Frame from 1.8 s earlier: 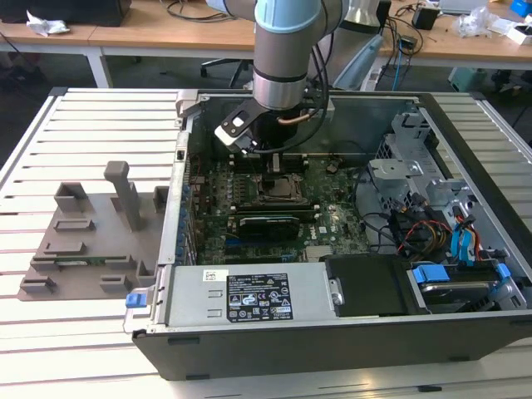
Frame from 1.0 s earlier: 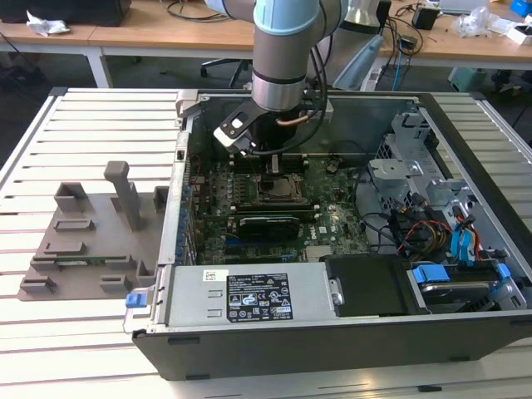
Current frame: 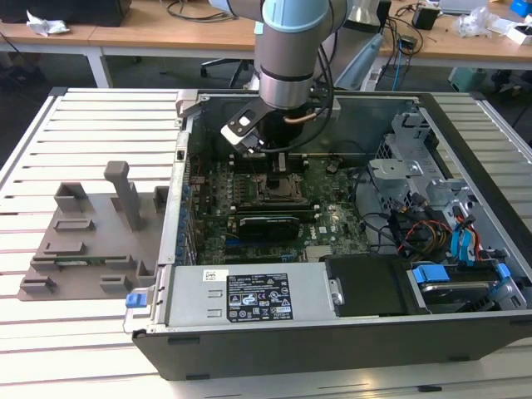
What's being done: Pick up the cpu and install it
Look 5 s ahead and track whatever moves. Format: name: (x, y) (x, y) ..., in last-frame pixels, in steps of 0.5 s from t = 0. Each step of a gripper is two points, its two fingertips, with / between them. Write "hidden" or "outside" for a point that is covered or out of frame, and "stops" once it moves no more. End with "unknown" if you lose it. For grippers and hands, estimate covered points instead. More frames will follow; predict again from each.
gripper: (273, 186)/(272, 185) (273, 182)/(273, 182) (274, 172)/(274, 172) (275, 160)/(275, 160) stops

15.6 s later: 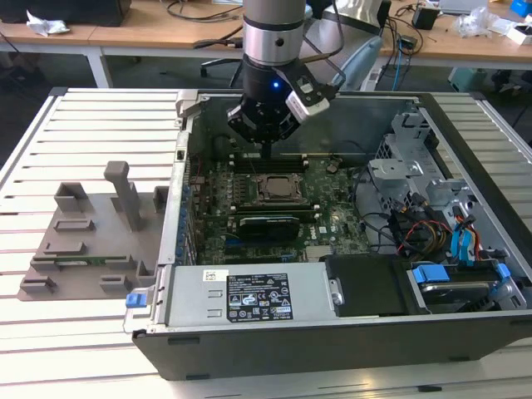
metal cpu socket lever: (252, 165) (252, 165) (252, 165) (252, 165) (253, 165) (254, 164) (255, 164) (257, 163) (260, 163) (267, 165) (274, 166)
gripper: (264, 158)/(263, 158) (244, 158)/(244, 159) (237, 158)/(237, 158) (237, 155)/(237, 155) (243, 155)/(242, 155) (246, 155)/(246, 155) (249, 155)/(249, 155) (252, 155)/(252, 155) (257, 155)/(256, 155) (261, 155)/(260, 155) (262, 155)/(261, 155)

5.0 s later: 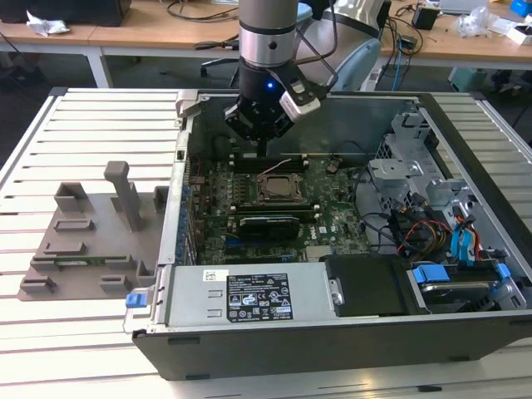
gripper: (262, 155)/(261, 155) (261, 155)/(261, 155) (261, 152)/(260, 152) (262, 155)/(261, 155) (263, 160)/(263, 160) (264, 163)/(263, 163) (263, 164)/(263, 164) (265, 165)/(264, 165) (268, 167)/(267, 167) (270, 168)/(270, 168) (273, 169)/(273, 169)

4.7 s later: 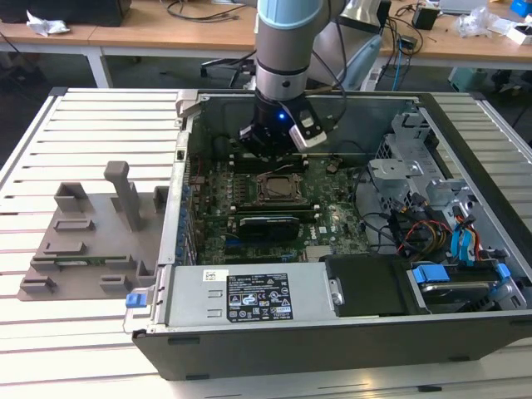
gripper: (271, 169)/(271, 169) (274, 170)/(274, 170) (277, 171)/(276, 171) (279, 172)/(278, 172) (280, 174)/(279, 174) (281, 174)/(281, 174) (283, 172)/(282, 172) (283, 171)/(283, 171) (284, 173)/(284, 173) (285, 178)/(285, 178) (286, 185)/(286, 185)

